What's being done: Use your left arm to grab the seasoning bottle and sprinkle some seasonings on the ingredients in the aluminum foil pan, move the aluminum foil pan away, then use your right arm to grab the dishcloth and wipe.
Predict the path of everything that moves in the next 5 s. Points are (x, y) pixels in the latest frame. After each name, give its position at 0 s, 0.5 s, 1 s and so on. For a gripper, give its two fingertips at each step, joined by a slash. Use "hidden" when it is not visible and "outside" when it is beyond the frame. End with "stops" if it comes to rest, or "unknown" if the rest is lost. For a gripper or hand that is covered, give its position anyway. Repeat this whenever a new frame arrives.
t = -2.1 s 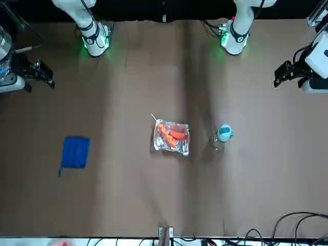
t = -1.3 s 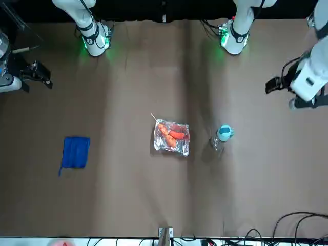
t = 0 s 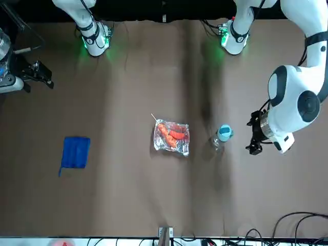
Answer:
left gripper: (52, 88)/(51, 83) (52, 89)/(51, 83) (52, 89)/(51, 83) (52, 90)/(51, 84) (51, 91)/(50, 86) (50, 92)/(49, 87) (50, 93)/(49, 88) stops
right gripper: (248, 150)/(248, 124) (241, 149)/(241, 124) (234, 147)/(234, 124) (229, 145)/(228, 126) (227, 143)/(227, 129) (225, 141)/(225, 131) (225, 141)/(224, 131) (224, 141)/(224, 131) (225, 141)/(224, 131) (227, 140)/(226, 130) (228, 140)/(227, 130)

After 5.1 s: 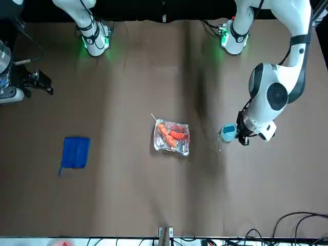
clear seasoning bottle with blue cap: (225, 136) (223, 131) (221, 129) (214, 129) (210, 129) (209, 132) (207, 132) (205, 134) (203, 138) stops
left gripper: (52, 94)/(51, 89) (53, 95)/(52, 90) (53, 95)/(52, 90) (53, 95)/(52, 90) (53, 95)/(52, 90) (55, 95)/(54, 90) (54, 106)/(53, 100) (62, 124)/(61, 117) (76, 148)/(76, 142) (77, 157)/(77, 151) (79, 158)/(79, 152)
right gripper: (229, 140)/(227, 130) (227, 133)/(224, 124) (226, 130)/(219, 122) (220, 129)/(210, 123) (215, 132)/(207, 125) (212, 135)/(211, 126) (207, 135)/(209, 126) (203, 136)/(208, 128) (200, 139)/(206, 131) stops

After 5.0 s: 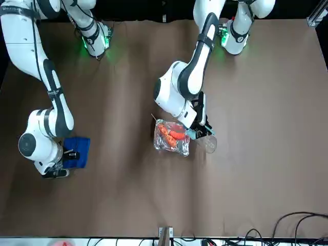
clear seasoning bottle with blue cap: (201, 139) (203, 133) (223, 126) (239, 137) (238, 143) (236, 146) (235, 149) stops
blue dishcloth: (75, 153) (75, 153) (75, 153) (75, 153) (76, 152) (76, 149) (76, 146) (76, 143) (78, 134) (83, 129) (88, 124)
left gripper: (79, 158)/(79, 152) (80, 158)/(80, 151) (80, 156)/(79, 149) (80, 156)/(79, 150) (80, 155)/(79, 152) (79, 152)/(79, 150) (77, 148)/(77, 146) (76, 143)/(75, 141) (79, 132)/(78, 130) (83, 127)/(83, 125) (88, 121)/(88, 119)
right gripper: (198, 140)/(204, 133) (204, 136)/(205, 127) (228, 128)/(220, 119) (244, 140)/(241, 129) (242, 147)/(240, 136) (239, 150)/(238, 139) (239, 155)/(239, 141) (245, 158)/(245, 136) (247, 154)/(248, 131) (226, 149)/(225, 130) (204, 143)/(202, 129)

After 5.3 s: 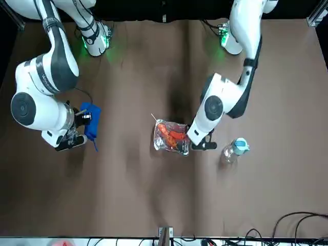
aluminum foil pan with food: (172, 137) (172, 137) (172, 137) (173, 136) (171, 128) (168, 115) (172, 100) (170, 98) stops
blue dishcloth: (91, 121) (91, 121) (91, 121) (91, 121) (95, 121) (105, 120) (137, 129) (156, 135) (162, 135) (169, 136) (171, 139)
left gripper: (91, 118)/(91, 116) (92, 118)/(91, 116) (92, 118)/(91, 116) (92, 118)/(91, 116) (97, 117)/(96, 115) (107, 116)/(107, 114) (142, 127)/(142, 125) (159, 133)/(159, 131) (166, 133)/(167, 131) (173, 133)/(174, 131) (174, 137)/(175, 135)
right gripper: (190, 140)/(186, 128) (183, 142)/(182, 130) (179, 141)/(180, 132) (179, 139)/(179, 134) (177, 131)/(178, 127) (175, 118)/(175, 114) (181, 99)/(181, 96) (179, 97)/(180, 91) (188, 109)/(188, 102) (198, 121)/(197, 113) (214, 129)/(213, 121)

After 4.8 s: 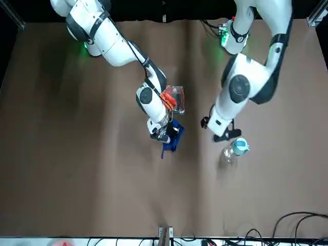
blue dishcloth: (173, 136) (166, 146) (163, 147) (165, 146) (159, 147) (147, 142) (129, 135) (95, 142) (75, 147) (78, 148) (85, 146)
left gripper: (177, 133)/(178, 131) (167, 146)/(168, 144) (163, 147)/(165, 145) (166, 146)/(167, 144) (160, 148)/(161, 146) (150, 144)/(151, 142) (127, 141)/(127, 139) (94, 147)/(93, 145) (74, 151)/(74, 149) (78, 152)/(77, 150) (87, 151)/(87, 149)
right gripper: (203, 128)/(202, 120) (232, 126)/(231, 119) (263, 107)/(262, 97) (262, 99)/(261, 90) (261, 95)/(260, 86) (263, 95)/(262, 87) stops

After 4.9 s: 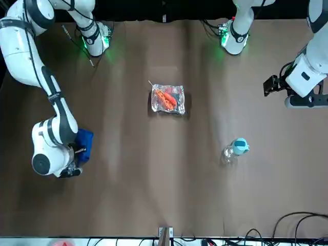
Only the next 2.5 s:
left gripper: (86, 151)/(85, 149) (91, 152)/(90, 149) (86, 157)/(85, 151) (79, 144)/(78, 136) (72, 131)/(72, 120) (72, 115)/(72, 105)

